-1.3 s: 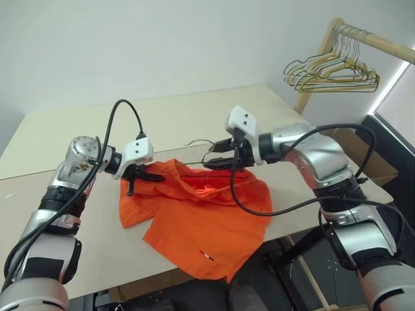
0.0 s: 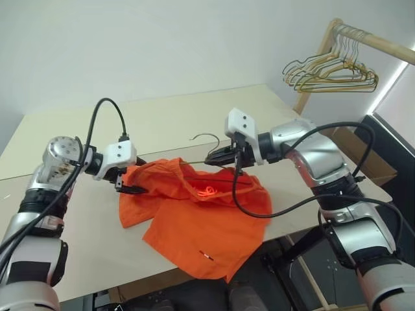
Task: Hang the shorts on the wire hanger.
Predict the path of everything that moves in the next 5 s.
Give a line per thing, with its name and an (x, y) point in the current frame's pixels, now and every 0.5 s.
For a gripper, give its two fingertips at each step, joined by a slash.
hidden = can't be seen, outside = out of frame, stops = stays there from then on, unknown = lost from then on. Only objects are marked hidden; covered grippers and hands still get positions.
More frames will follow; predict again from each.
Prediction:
orange shorts: (198, 216) (198, 215) (199, 214) (200, 211) (202, 209) (207, 202) (209, 199) (212, 198) stops
wire hanger: (200, 168) (204, 171) (210, 175) (209, 166) (208, 157) (210, 147) (211, 144) (213, 142) (212, 141) (211, 142) (216, 144)
left gripper: (148, 190)/(150, 165) (144, 178)/(144, 166) (137, 165)/(136, 163) (139, 169)/(139, 155) (141, 172)/(142, 146) (167, 170)/(168, 139) (178, 163)/(177, 148) (179, 159)/(178, 156) stops
right gripper: (204, 163)/(206, 157) (209, 166)/(211, 162) (216, 170)/(217, 167) (215, 160)/(216, 157) (214, 151)/(215, 148) (213, 139)/(215, 137) (213, 137)/(215, 135) (218, 146)/(219, 135) (236, 160)/(239, 140) (251, 167)/(253, 151) (258, 170)/(259, 166)

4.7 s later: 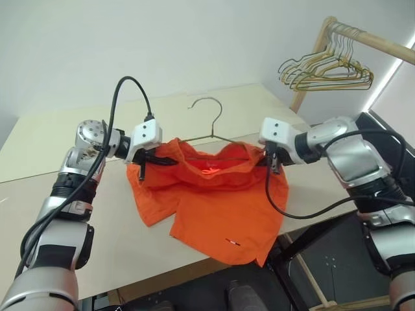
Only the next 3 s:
orange shorts: (211, 198) (213, 198) (239, 201) (299, 192) (350, 185) (380, 190) (385, 202)
wire hanger: (212, 143) (218, 145) (272, 144) hidden hidden hidden hidden
left gripper: (178, 163)/(177, 160) (181, 159)/(180, 157) (189, 122)/(179, 84) (210, 130)/(205, 91) (232, 135)/(227, 95) (240, 133)/(233, 93) (239, 130)/(230, 92)
right gripper: (254, 164)/(255, 159) (260, 174)/(261, 171) (290, 189)/(292, 187) outside outside outside outside

